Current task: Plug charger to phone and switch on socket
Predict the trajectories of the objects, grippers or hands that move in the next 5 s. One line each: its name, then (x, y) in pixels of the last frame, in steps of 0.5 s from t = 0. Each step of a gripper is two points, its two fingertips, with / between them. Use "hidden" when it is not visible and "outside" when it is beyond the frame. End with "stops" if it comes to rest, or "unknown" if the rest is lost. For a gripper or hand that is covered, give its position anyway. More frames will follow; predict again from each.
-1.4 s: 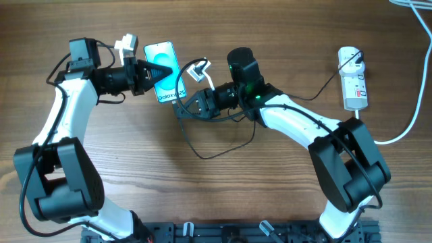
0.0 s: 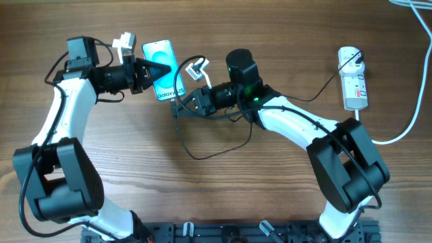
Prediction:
black charger cable plug: (173, 107) (174, 108) (175, 107) (174, 106) (164, 104) (183, 80) (187, 76) (187, 76) (187, 76) (215, 100) (257, 156)
robot's right gripper: (174, 112)/(175, 112) (177, 113)/(177, 113) (178, 111)/(178, 111) (177, 109)/(177, 109) (164, 107)/(164, 107) (189, 113)/(189, 113) (253, 119)/(253, 119) (239, 106)/(258, 117) (225, 105)/(225, 105) (279, 127)/(279, 127) (315, 138)/(322, 140)

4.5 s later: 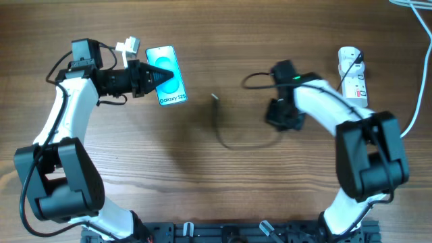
Galaxy S25 phone: (166, 76) (166, 76) (166, 76) (166, 76) (167, 76) (178, 76) (191, 80) (198, 80) (198, 79) (203, 80) (204, 80)
black charger cable plug: (215, 100) (257, 156) (257, 156) (261, 155) (240, 138) (208, 119) (198, 121) (198, 121) (201, 119) (208, 125) (204, 122)
robot's left gripper: (172, 75)/(172, 75) (172, 75)/(172, 75) (172, 75)/(172, 75) (171, 75)/(171, 75) (170, 76)/(170, 76) (186, 77)/(186, 77) (195, 80)/(195, 80) (203, 81)/(203, 81) (203, 80)/(204, 80) (207, 81)/(208, 81) (209, 81)/(209, 81)
robot's right gripper: (279, 127)/(279, 127) (315, 138)/(322, 140) (263, 162)/(281, 160) (265, 163)/(266, 163) (242, 151)/(242, 151) (207, 131)/(207, 130) (200, 128)/(200, 127) (199, 130)/(199, 130) (202, 129)/(202, 128) (209, 132)/(209, 132) (205, 131)/(205, 131)

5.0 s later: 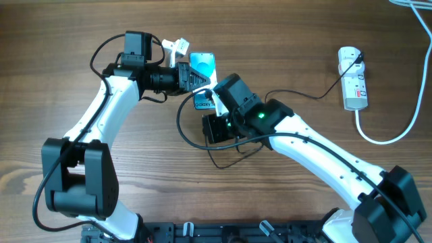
black charger cable plug: (204, 122) (207, 116) (205, 114) (204, 112) (207, 117) stops
robot's right gripper: (205, 131)/(205, 131) (207, 126)/(207, 125) (205, 123)/(205, 123) (204, 118)/(205, 118) (203, 121)/(223, 119) (196, 126)/(209, 125) (197, 127)/(204, 126) (202, 125)/(203, 125) (200, 121)/(202, 121) (187, 114)/(213, 113) (211, 92)/(223, 90)

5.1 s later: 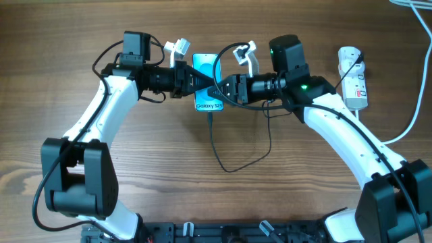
Galaxy S25 phone: (208, 82) (207, 87) (212, 104) (217, 114) (216, 115) (215, 114) (215, 114) stops
black charger cable plug: (210, 117) (209, 121) (214, 135) (219, 144) stops
robot's left gripper: (213, 83)/(213, 82) (208, 84)/(209, 84) (221, 108)/(222, 108) (217, 116)/(217, 116) (214, 115)/(218, 114) (208, 115)/(219, 113) (207, 115)/(221, 113) (207, 114)/(218, 112) (157, 106)/(170, 98) (146, 107)/(169, 91) (146, 107)/(169, 91)
robot's right gripper: (209, 93)/(220, 91) (217, 95)/(236, 95) (237, 91)/(264, 92) (243, 82)/(271, 90) (258, 75)/(287, 87) stops

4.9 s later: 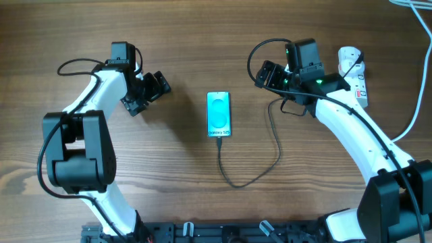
robot's right gripper: (259, 75)/(287, 87) (259, 75)/(287, 87) (269, 71)/(302, 80) (365, 32)/(394, 61) (393, 66)/(412, 96) (382, 74)/(401, 102) (371, 76)/(397, 97) (366, 75)/(391, 95) (364, 76)/(388, 96) (362, 76)/(385, 96) (360, 77)/(382, 98)

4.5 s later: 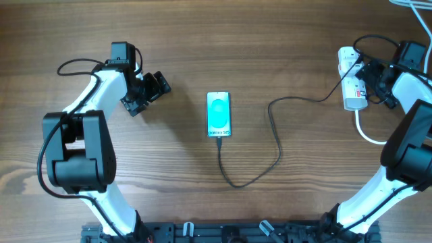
robot's right gripper: (362, 76)/(385, 96) (360, 77)/(382, 98) (360, 77)/(382, 98) (362, 81)/(385, 102) (365, 77)/(389, 98) (365, 77)/(389, 98) (365, 76)/(390, 98) (360, 69)/(386, 89) (366, 43)/(397, 64) (366, 44)/(396, 65) (319, 98)/(347, 112)

